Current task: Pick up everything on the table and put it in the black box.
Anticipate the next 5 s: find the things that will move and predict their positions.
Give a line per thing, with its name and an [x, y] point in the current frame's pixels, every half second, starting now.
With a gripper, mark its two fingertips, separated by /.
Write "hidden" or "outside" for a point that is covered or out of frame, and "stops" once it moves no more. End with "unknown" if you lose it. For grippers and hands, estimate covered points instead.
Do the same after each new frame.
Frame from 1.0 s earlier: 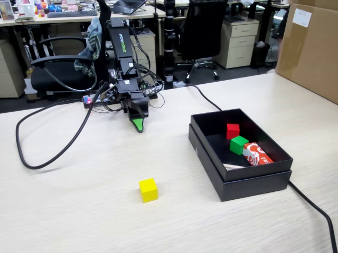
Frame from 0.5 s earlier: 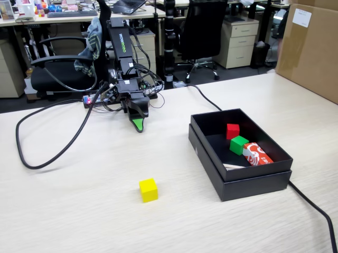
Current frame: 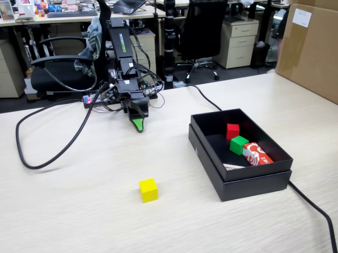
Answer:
yellow cube: [148, 190] [148, 190] [148, 190] [148, 190] [148, 190] [148, 190] [148, 190] [148, 187] [148, 184] [161, 129] [196, 113]
black robot gripper: [140, 131]/[143, 117] [140, 131]/[143, 117] [140, 131]/[143, 117] [139, 129]/[140, 116] [136, 126]/[139, 119] [142, 146]/[145, 147] [146, 163]/[150, 172] [147, 172]/[151, 183] [147, 181]/[151, 193] [159, 127]/[167, 137] [193, 111]/[204, 118]

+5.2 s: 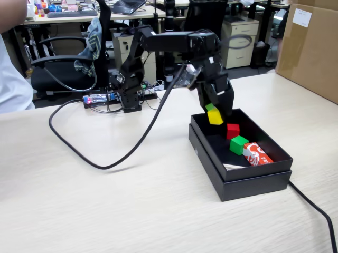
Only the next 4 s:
yellow cube: [215, 116] [214, 130] [212, 141] stops
black robot gripper: [212, 114]/[224, 121] [210, 128]/[226, 138] [208, 136]/[227, 147] [185, 104]/[201, 98] [161, 110]/[171, 100] [139, 127]/[142, 116] [139, 129]/[141, 117] [139, 131]/[140, 117] [139, 132]/[140, 117]

